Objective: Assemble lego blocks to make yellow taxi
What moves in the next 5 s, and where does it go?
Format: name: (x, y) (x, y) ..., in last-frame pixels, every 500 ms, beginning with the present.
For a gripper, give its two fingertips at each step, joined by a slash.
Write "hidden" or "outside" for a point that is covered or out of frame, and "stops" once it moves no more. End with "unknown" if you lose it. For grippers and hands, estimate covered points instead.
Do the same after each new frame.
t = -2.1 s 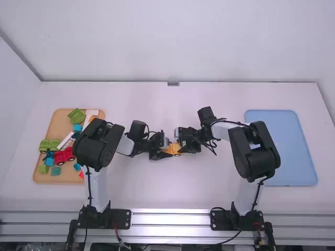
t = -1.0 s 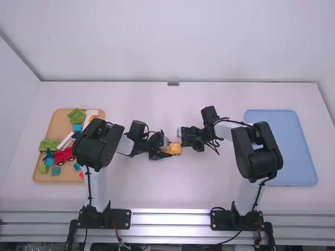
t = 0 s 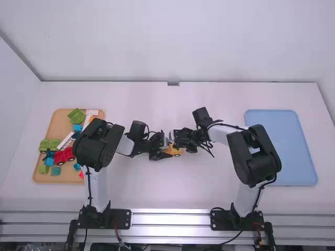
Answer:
robot's left gripper: (172, 144)/(172, 155) (172, 145)/(173, 156) (172, 145)/(173, 155) (172, 141)/(173, 160) (140, 125)/(148, 143) (97, 118)/(118, 122) (87, 127)/(108, 121) (78, 122)/(98, 114) (76, 136)/(86, 118) (79, 141)/(83, 125) (81, 140)/(83, 130)
robot's right gripper: (174, 147)/(174, 147) (175, 148)/(175, 148) (180, 141)/(179, 128) (179, 142)/(180, 120) (177, 139)/(177, 117) (158, 132)/(162, 110) (158, 126)/(161, 104) (159, 124)/(164, 103) (160, 122)/(166, 101) stops

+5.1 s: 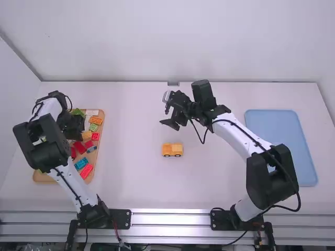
yellow curved brick: (86, 135) (87, 135) (86, 136) hidden hidden hidden hidden (85, 132) (88, 115) (134, 112) (161, 115)
robot's left gripper: (81, 140)/(83, 131) (84, 136)/(87, 130) (85, 140)/(87, 133) (82, 141)/(85, 132) (85, 143)/(87, 135) (90, 144)/(91, 136) (90, 142)/(91, 137) (89, 140)/(92, 135) (83, 121)/(86, 117) (135, 108)/(139, 109) (168, 117)/(170, 122)
robot's right gripper: (160, 121)/(167, 100) (161, 122)/(167, 101) (161, 122)/(167, 101) (161, 122)/(167, 101) (162, 122)/(169, 101) (162, 122)/(169, 101) (162, 122)/(169, 102) (162, 122)/(169, 102) (162, 118)/(170, 99) (162, 113)/(166, 96) (167, 119)/(163, 105)

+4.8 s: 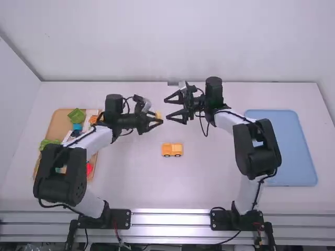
yellow curved brick: (158, 116) (166, 113) (166, 113) (176, 120) (173, 128) (162, 137) (151, 145) hidden (147, 147) stops
robot's left gripper: (161, 116)/(163, 121) (169, 114)/(171, 119) (169, 114)/(171, 120) (158, 114)/(169, 126) (124, 108)/(143, 114) (77, 120)/(98, 113) (76, 124)/(96, 116) (77, 123)/(97, 115) (78, 126)/(97, 117) (106, 122)/(123, 129) (134, 130)/(142, 147)
robot's right gripper: (167, 117)/(164, 101) (166, 118)/(163, 108) (165, 116)/(163, 111) (171, 110)/(173, 108) (165, 124)/(168, 120) (146, 138)/(146, 132) (144, 153)/(144, 147) (143, 157)/(143, 143) (141, 139)/(143, 121) (156, 114)/(164, 95) (176, 128)/(183, 111)

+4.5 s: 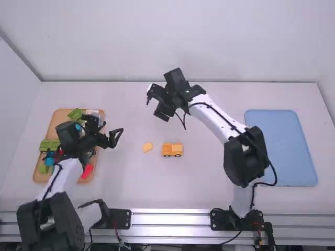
yellow curved brick: (148, 147) (148, 147) (148, 147) (148, 146) (149, 145) (149, 144) (158, 146) (162, 146) (165, 147) stops
robot's left gripper: (106, 122)/(123, 129) (134, 130)/(142, 147) (146, 136)/(152, 152) (146, 138)/(150, 149) (148, 143)/(150, 149) (150, 142)/(151, 147) (162, 146)/(162, 152) (163, 144)/(163, 150) (166, 145)/(166, 151) stops
robot's right gripper: (156, 114)/(164, 95) (176, 128)/(183, 111) (182, 130)/(186, 112) (179, 131)/(183, 113) (179, 131)/(183, 113) (180, 133)/(183, 115) (179, 146)/(181, 127) (176, 155)/(177, 135) (171, 157)/(172, 138) (170, 154)/(171, 144) (169, 156)/(169, 146)

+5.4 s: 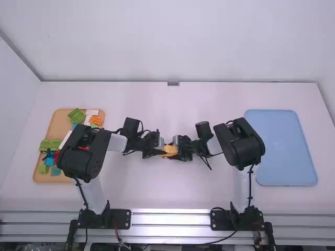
robot's left gripper: (167, 146)/(167, 152) (168, 143)/(167, 154) (166, 146)/(166, 146) (166, 149)/(166, 149) (166, 145)/(166, 145) (138, 100)/(146, 120) (113, 99)/(127, 111) (98, 99)/(117, 99) (84, 108)/(105, 102) (80, 114)/(100, 105) (81, 108)/(100, 98)
robot's right gripper: (169, 157)/(168, 146) (168, 157)/(167, 147) (168, 157)/(167, 146) (167, 157)/(167, 147) (169, 156)/(168, 145) (171, 156)/(171, 143) (192, 146)/(197, 127) (174, 126)/(181, 104) (169, 126)/(173, 104) (173, 116)/(179, 95) (166, 121)/(170, 100)

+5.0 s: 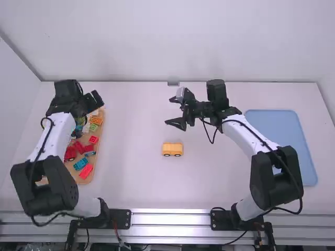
yellow-orange rectangular brick: (96, 120) (96, 120) (96, 120) (96, 120) (96, 120) (96, 120) (97, 120) (97, 121) (100, 111) (104, 94) (140, 104)
robot's left gripper: (81, 108)/(100, 98) (91, 111)/(106, 102) (95, 121)/(103, 111) (95, 123)/(101, 114) (94, 123)/(100, 114) (95, 121)/(99, 114) (97, 123)/(101, 116) (98, 126)/(100, 122) (96, 125)/(100, 122) (96, 106)/(101, 103) (143, 106)/(148, 108)
robot's right gripper: (166, 121)/(170, 100) (171, 117)/(176, 97) (172, 116)/(179, 97) (172, 116)/(179, 97) (172, 116)/(179, 97) (172, 116)/(179, 97) (172, 116)/(179, 96) (172, 116)/(179, 96) (173, 117)/(179, 97) (173, 117)/(179, 97) (170, 119)/(174, 100)

